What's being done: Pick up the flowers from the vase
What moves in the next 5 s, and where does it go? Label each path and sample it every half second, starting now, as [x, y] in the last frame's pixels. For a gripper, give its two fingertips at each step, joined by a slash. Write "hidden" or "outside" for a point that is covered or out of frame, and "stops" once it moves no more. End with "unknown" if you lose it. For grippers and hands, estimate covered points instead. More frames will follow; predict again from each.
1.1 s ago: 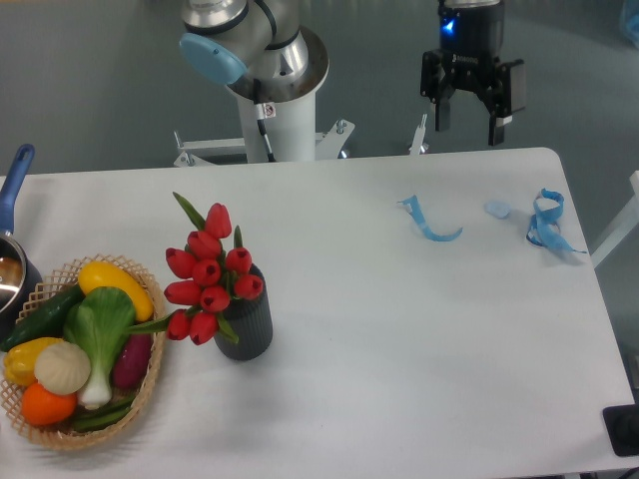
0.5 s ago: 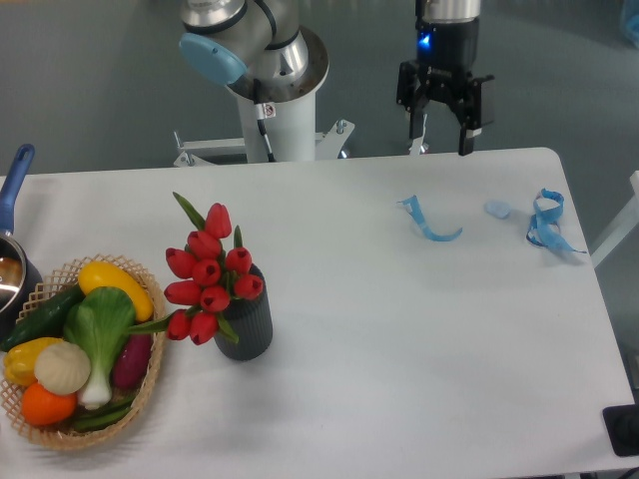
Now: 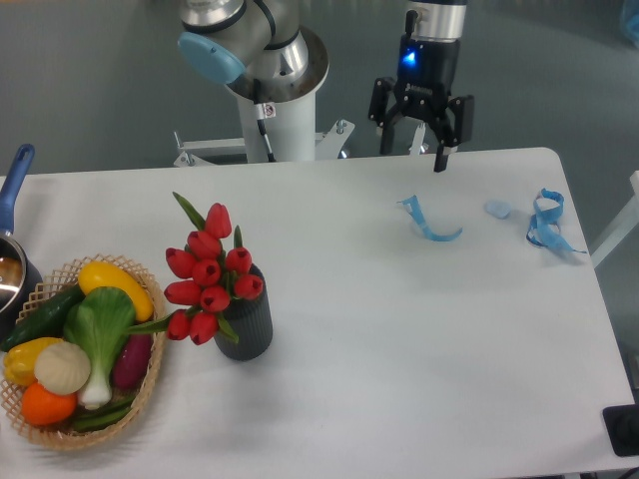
red tulip bouquet: [209, 279] [209, 279] [209, 279] [209, 279] [208, 279] [208, 279] [209, 281] [217, 288] [213, 266] [207, 235] [200, 205]
gripper: [436, 170]/[386, 154] [388, 207]/[336, 184] [340, 234]/[288, 204] [294, 261]/[249, 223] [263, 291]/[224, 249] [261, 304]/[223, 260] [242, 313]/[205, 269] [234, 307]/[216, 286] [233, 301]/[214, 280] [210, 267]/[189, 245] [216, 239]/[190, 217]

